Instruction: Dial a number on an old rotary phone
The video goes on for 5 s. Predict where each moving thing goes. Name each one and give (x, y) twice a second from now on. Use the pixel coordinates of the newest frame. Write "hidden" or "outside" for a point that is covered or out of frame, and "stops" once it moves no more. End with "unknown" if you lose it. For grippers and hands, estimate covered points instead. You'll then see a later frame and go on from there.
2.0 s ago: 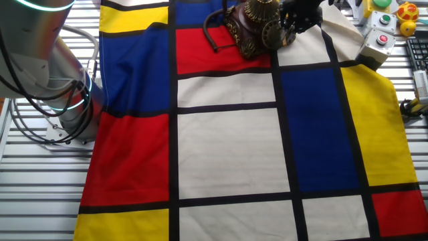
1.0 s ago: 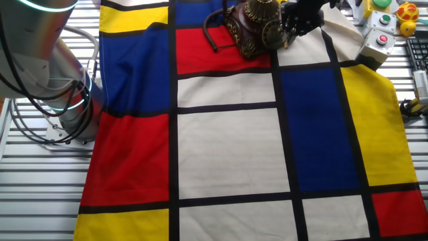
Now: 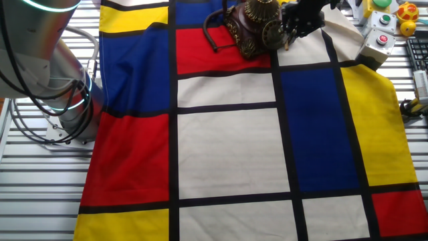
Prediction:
wooden stick: (289, 40) (289, 41) (289, 42) (289, 44) (289, 44) (289, 45) (289, 46) (289, 46) stops

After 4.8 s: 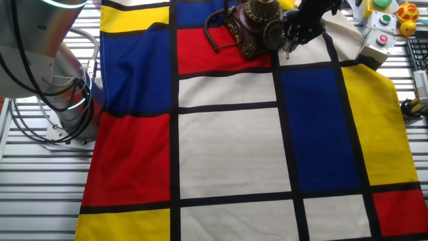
wooden stick: (288, 49) (288, 50) (288, 51) (288, 52) (288, 52) (287, 53) (286, 55) (286, 56) (287, 56) (286, 55) (284, 60)

